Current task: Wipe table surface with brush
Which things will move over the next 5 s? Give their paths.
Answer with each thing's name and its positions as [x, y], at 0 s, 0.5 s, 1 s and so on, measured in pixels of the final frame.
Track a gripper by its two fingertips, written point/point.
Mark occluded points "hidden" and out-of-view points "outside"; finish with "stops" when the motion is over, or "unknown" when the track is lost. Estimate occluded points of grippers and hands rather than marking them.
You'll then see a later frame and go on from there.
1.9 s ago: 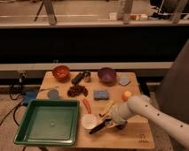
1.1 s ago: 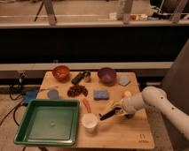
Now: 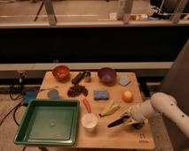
black brush: [118, 122] [110, 126] [103, 131] [95, 135] [100, 126] [105, 117] [111, 119] [114, 126] [113, 136] [104, 142] [98, 142]
white cup: [90, 123] [90, 122] [90, 122] [89, 122] [91, 120] [92, 118] stops
robot's right gripper: [122, 120]/[121, 119] [120, 130]/[119, 129] [109, 136]/[108, 135] [100, 132]/[99, 131] [101, 118]/[100, 117] [108, 113]/[107, 112] [114, 114]/[113, 113] [117, 121]/[117, 120] [118, 131]/[117, 130] [109, 138]/[108, 137] [100, 138]/[99, 137]

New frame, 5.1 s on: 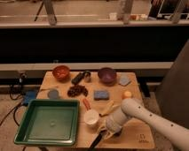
black brush: [96, 141] [96, 130] [101, 127] [107, 123] [111, 128] [111, 139] [103, 145] [98, 142] [98, 137] [104, 128] [109, 130]
yellow bananas: [110, 109] hidden hidden [113, 107] [113, 107] [113, 107] [113, 107] [113, 107] [114, 105] [116, 101] [116, 100]
robot's right gripper: [100, 137]/[99, 136] [98, 124]/[97, 123] [104, 117]/[103, 116] [111, 115]/[111, 114] [115, 123]/[114, 122] [116, 134]/[115, 133] [105, 142]/[104, 141] [97, 143]/[96, 142] [99, 130]/[98, 129] [107, 121]/[106, 120] [112, 122]/[111, 121]

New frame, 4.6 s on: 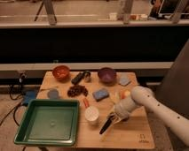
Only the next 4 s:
black brush: [106, 126] [109, 131] [113, 137] [108, 143] [101, 143] [98, 136] [103, 128] [110, 128] [111, 134]
robot's right gripper: [108, 121]/[107, 120] [113, 123]/[112, 122] [117, 130]/[116, 129] [111, 140]/[110, 139] [101, 141]/[100, 140] [99, 130]/[98, 129] [106, 121]/[105, 120] [114, 123]/[113, 122] [114, 130]/[113, 129]

